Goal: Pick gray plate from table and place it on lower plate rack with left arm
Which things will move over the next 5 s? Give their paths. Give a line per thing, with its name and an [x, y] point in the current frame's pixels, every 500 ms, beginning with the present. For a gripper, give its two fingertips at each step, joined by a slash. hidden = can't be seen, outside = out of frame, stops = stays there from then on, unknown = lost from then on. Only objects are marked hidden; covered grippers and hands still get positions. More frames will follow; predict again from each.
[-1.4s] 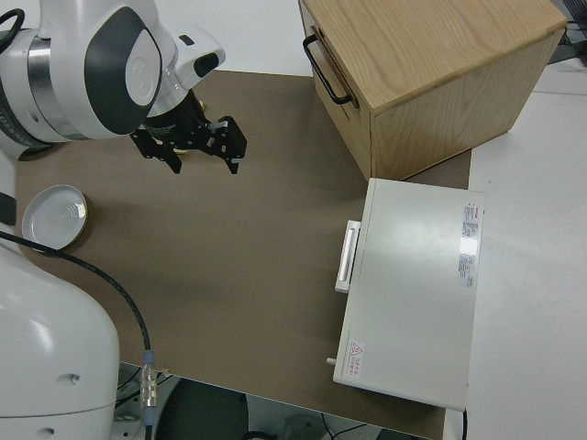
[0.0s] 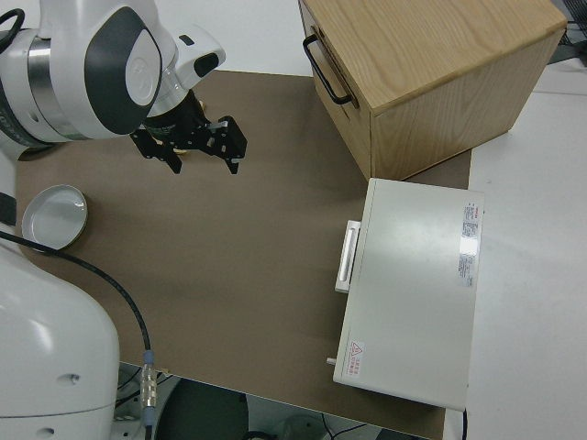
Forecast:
gray plate: [54, 218] [54, 218] [54, 218] [54, 218] [52, 214] [49, 209] [34, 204] [15, 199] [0, 195] hidden hidden
left gripper: outside outside [32, 221]/[8, 230] [33, 225]/[23, 227] [28, 220]/[22, 221] [21, 212]/[16, 215] outside outside outside outside outside

